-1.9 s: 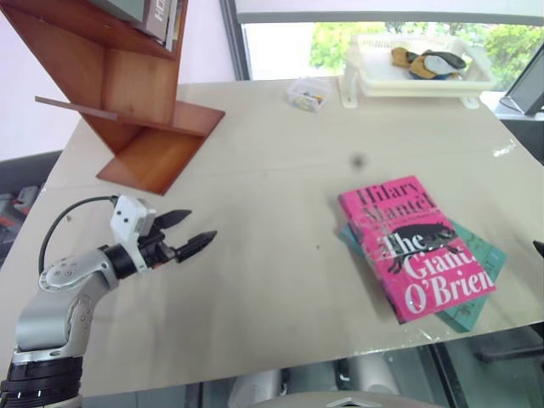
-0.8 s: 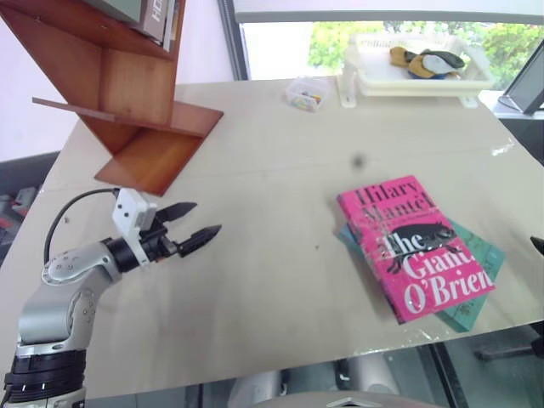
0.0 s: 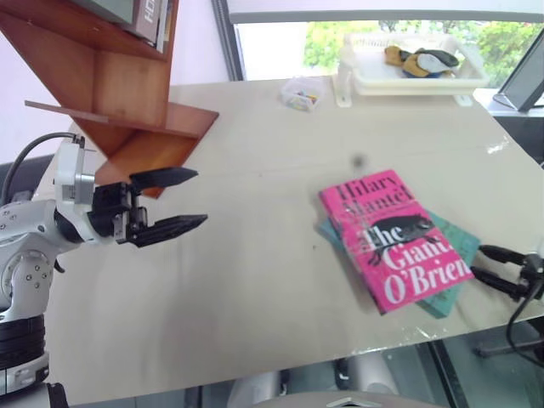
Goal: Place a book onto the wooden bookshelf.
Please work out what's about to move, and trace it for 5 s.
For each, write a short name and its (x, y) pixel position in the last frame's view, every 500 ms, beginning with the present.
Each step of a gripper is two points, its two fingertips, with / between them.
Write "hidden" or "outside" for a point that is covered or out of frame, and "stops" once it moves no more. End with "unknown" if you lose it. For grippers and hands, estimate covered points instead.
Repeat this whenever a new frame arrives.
pink book: (392, 237) (349, 221) (334, 217) (332, 216) (320, 215) (308, 213) (309, 212) (309, 212) (312, 212) (318, 214) (322, 215)
teal book: (400, 236) (357, 220) (343, 215) (343, 215) (343, 215) (343, 215) (345, 215) (346, 215) (348, 215) (354, 217) (360, 218)
left gripper: (199, 173)/(208, 217) (196, 186)/(206, 231) (196, 186)/(204, 232) (194, 186)/(201, 232) (190, 187)/(196, 234) (186, 189)/(192, 237) (196, 192)/(206, 230) (244, 192)/(255, 206) (277, 195)/(274, 202) (289, 200)/(282, 207) (289, 203)/(283, 209)
right gripper: (479, 247)/(468, 269) (432, 231)/(423, 254) (424, 227)/(415, 250) (403, 223)/(397, 248) (379, 218)/(377, 245) (355, 213)/(358, 241) (384, 219)/(381, 245) (422, 217)/(417, 245) (425, 210)/(421, 244) (420, 205)/(418, 242) (421, 203)/(418, 239)

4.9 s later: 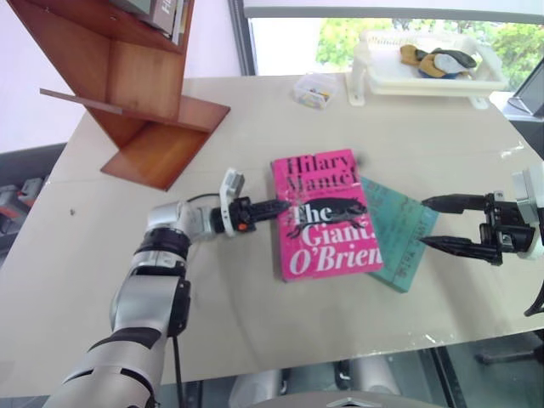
pink book: (323, 215) (318, 213) (314, 210) (315, 188) (317, 139) (280, 80) (236, 54) (168, 62) (134, 77) (127, 81) (114, 87)
teal book: (361, 218) (354, 216) (349, 215) stops
left gripper: (290, 205)/(283, 210) (287, 198)/(280, 205) (284, 193)/(277, 200) (282, 174)/(275, 183) (282, 129)/(274, 134) (249, 82)/(240, 69) (207, 62)/(198, 38) (147, 72)/(142, 49) (127, 86)/(124, 65) (129, 94)/(125, 66) (85, 97)/(79, 58)
right gripper: (421, 202)/(418, 239) (421, 205)/(419, 240) (422, 207)/(419, 242) (426, 203)/(423, 236) (453, 187)/(447, 214) (462, 161)/(465, 186) (459, 148)/(465, 171) (453, 139)/(462, 163) (447, 138)/(458, 164) stops

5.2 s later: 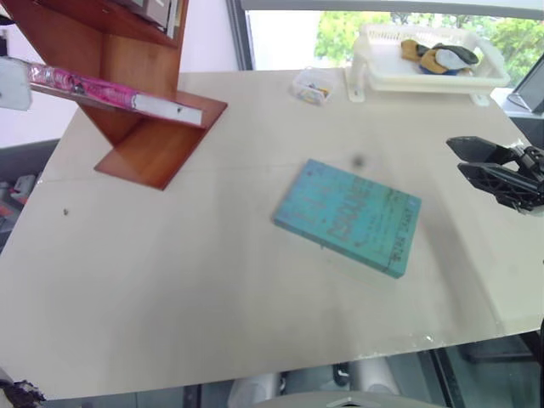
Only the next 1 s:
left gripper: (55, 99)/(49, 56) (18, 102)/(0, 72) (139, 237)/(111, 216)
right gripper: (445, 141)/(457, 166) (445, 139)/(458, 163) (453, 207)/(457, 227)

